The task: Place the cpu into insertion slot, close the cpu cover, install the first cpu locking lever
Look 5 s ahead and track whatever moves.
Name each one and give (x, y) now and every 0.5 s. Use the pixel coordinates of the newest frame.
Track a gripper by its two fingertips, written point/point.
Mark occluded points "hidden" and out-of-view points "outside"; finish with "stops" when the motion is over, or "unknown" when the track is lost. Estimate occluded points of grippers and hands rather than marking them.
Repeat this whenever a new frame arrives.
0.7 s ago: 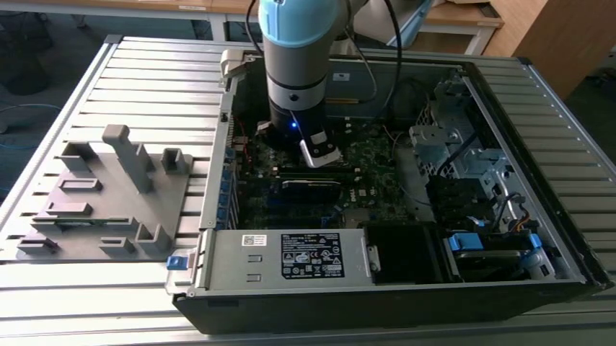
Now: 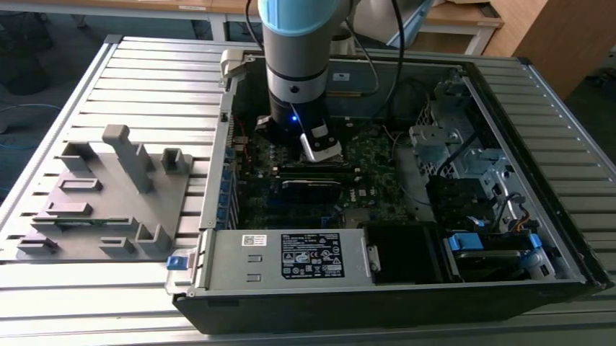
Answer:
metal CPU socket cover: hidden (301, 149) (302, 149) (302, 148) (309, 147) (310, 147) (310, 147) (311, 147) (313, 147) stops

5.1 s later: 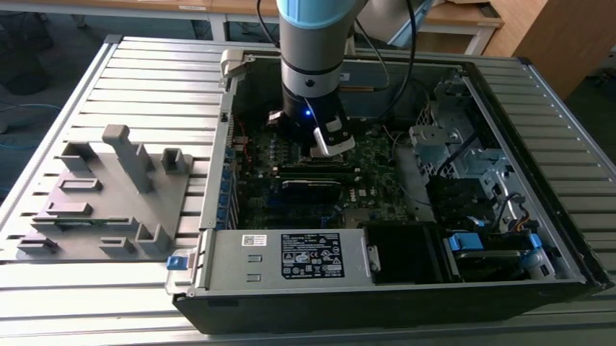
gripper: (309, 153)/(309, 153) (309, 153)/(309, 152) (312, 152)/(312, 152) (313, 150)/(313, 150) (314, 148)/(314, 148) (316, 146)/(316, 146) (322, 146)/(321, 146) (327, 146)/(327, 146) stops

